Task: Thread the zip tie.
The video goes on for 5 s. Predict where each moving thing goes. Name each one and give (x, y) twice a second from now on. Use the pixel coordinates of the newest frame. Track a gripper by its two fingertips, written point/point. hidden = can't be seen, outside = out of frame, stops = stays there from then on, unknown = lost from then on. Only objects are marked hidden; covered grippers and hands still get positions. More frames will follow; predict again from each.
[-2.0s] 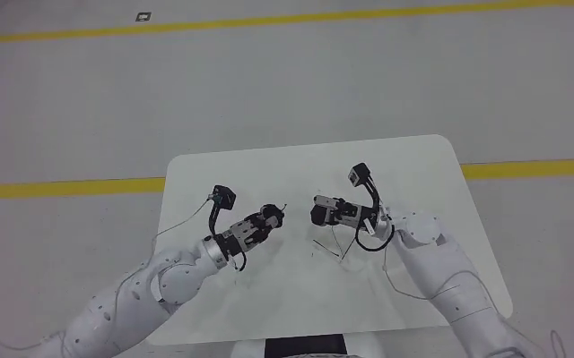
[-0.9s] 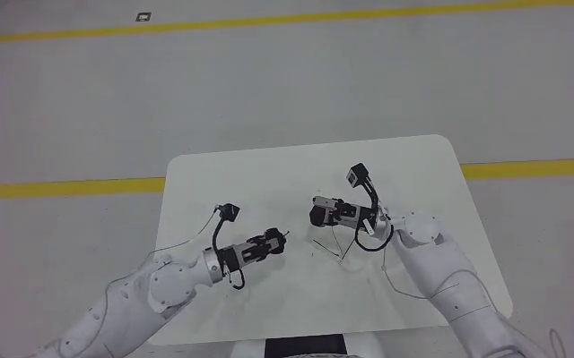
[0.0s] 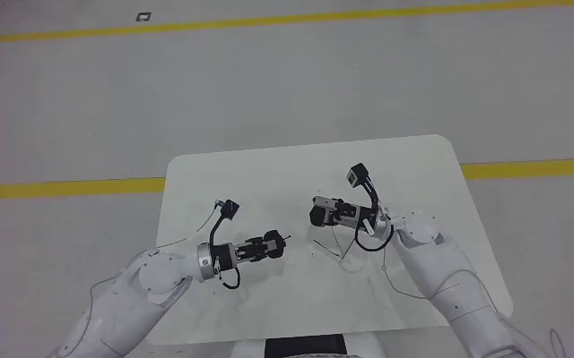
black zip tie: (272, 244) (258, 246) (255, 240) (257, 241) (258, 241) (258, 241) (258, 241) (261, 239) (265, 235) (267, 229) (266, 226)
robot's left gripper: (284, 241)/(284, 241) (271, 245)/(271, 245) (267, 238)/(266, 238) (269, 239)/(269, 239) (269, 239)/(269, 239) (269, 239)/(269, 239) (269, 239)/(269, 239) (269, 239)/(269, 239) (271, 243)/(263, 230) stops
robot's right gripper: (315, 199)/(311, 215) (315, 199)/(311, 215) (309, 201)/(300, 222) (299, 207)/(290, 229) (292, 215)/(282, 237) (279, 226)/(277, 233) (276, 231)/(275, 232) (276, 231)/(276, 231) (280, 226)/(280, 226) (283, 219)/(283, 220) (282, 216)/(282, 217)

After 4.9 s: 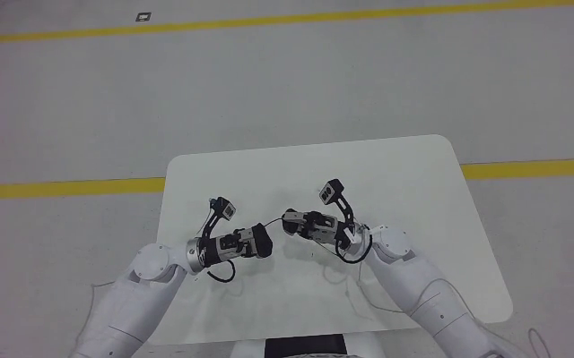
black zip tie: (266, 226) (265, 229) (262, 238) (263, 240) (263, 243) (262, 245) stops
robot's left gripper: (271, 243)/(262, 229) (273, 241)/(262, 225) (274, 239)/(267, 227) (273, 236)/(273, 236) (275, 242)/(272, 235) (276, 242)/(274, 237) (276, 243)/(275, 239) (276, 243)/(275, 240) stops
robot's right gripper: (282, 216)/(282, 217) (278, 220)/(278, 221) (276, 230)/(276, 230) (279, 232)/(279, 232) (278, 237)/(278, 237) (276, 240)/(276, 240) (275, 244)/(275, 244) (275, 244)/(275, 244) (276, 242)/(276, 242) (277, 241)/(277, 241) (279, 235)/(279, 241)

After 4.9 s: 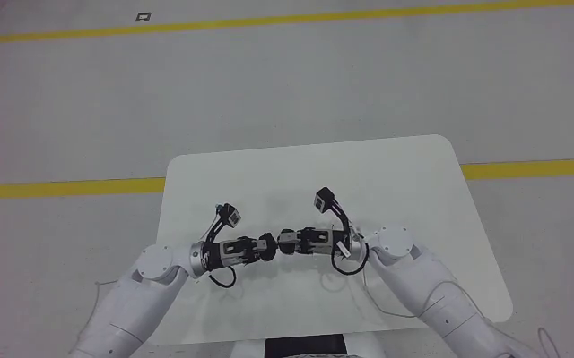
black zip tie: (261, 248) (258, 251) (254, 254) (248, 259) (242, 261) (243, 257) (244, 254) (244, 252) (244, 244) stops
robot's left gripper: (277, 244)/(277, 244) (271, 247)/(271, 247) (271, 248)/(271, 248) (256, 261)/(256, 261) (258, 262)/(258, 262) (258, 255)/(258, 255) (258, 252)/(258, 252) (259, 248)/(259, 248) (258, 239)/(258, 240) stops
robot's right gripper: (278, 238)/(278, 240) (293, 219)/(291, 240) (294, 218)/(292, 240) (294, 218)/(292, 240) (294, 218)/(292, 240) (294, 218)/(292, 240) (294, 218)/(292, 240) (294, 218)/(292, 240) (294, 218)/(292, 240) (292, 221)/(304, 232) (291, 241)/(313, 241)

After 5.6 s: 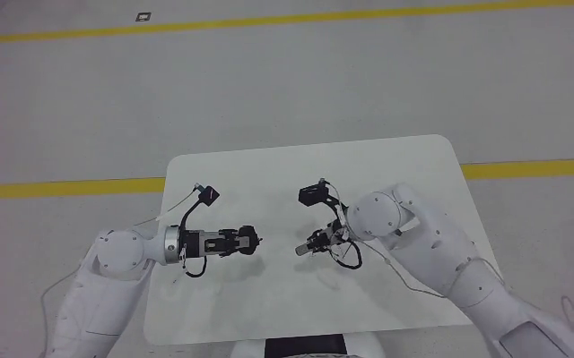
robot's right gripper: (295, 253)/(335, 234) (295, 253)/(334, 234) (295, 253)/(334, 234) (295, 260)/(335, 237) (294, 257)/(334, 234) (304, 250)/(344, 226) (308, 248)/(347, 225) (309, 247)/(348, 223) (321, 242)/(344, 228) (328, 244)/(340, 237) (325, 245)/(340, 237)

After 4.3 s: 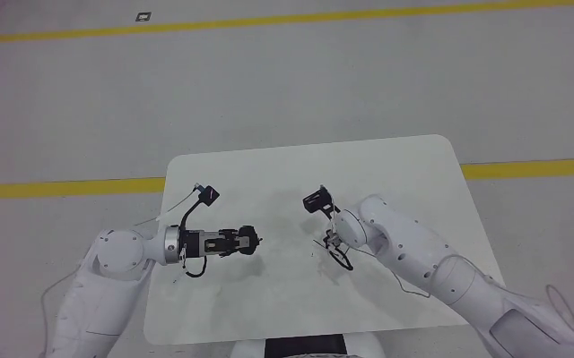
black zip tie: (335, 238) (335, 238) (335, 238) (335, 238) (335, 238) (335, 238) (335, 237) (334, 232) (333, 223) (331, 214) (330, 208)
robot's right gripper: (327, 241)/(339, 234) (326, 246)/(338, 238) (327, 245)/(340, 237) (330, 243)/(338, 239) (332, 241)/(340, 238) (335, 241)/(338, 240) (335, 236)/(335, 236) (336, 232)/(336, 232) (331, 222)/(332, 222) (332, 205)/(333, 205) (327, 212)/(327, 212)

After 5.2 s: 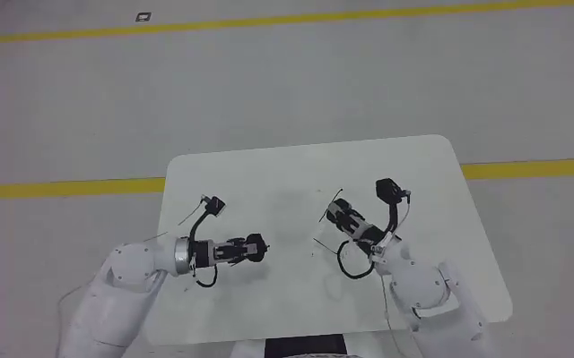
black zip tie: (250, 254) (260, 251) (264, 262) (259, 266) (259, 259) (264, 251) stops
black zip tie: (330, 205) (320, 211) (316, 214) (316, 214) (312, 218) (306, 224) (301, 221) (299, 219) (298, 217) (295, 218) (292, 222)
robot's left gripper: (266, 246)/(266, 246) (275, 239)/(275, 239) (286, 248)/(286, 248) (273, 262)/(273, 262) (274, 250)/(274, 250) (278, 241)/(278, 241) stops
robot's right gripper: (329, 204)/(329, 204) (321, 211)/(321, 211) (315, 214)/(315, 214) (315, 214)/(315, 214) (309, 217)/(310, 217) (302, 227)/(302, 227) (301, 222)/(301, 222) (294, 220)/(295, 220) (297, 214)/(298, 214) (294, 218)/(294, 218) (291, 222)/(291, 222)

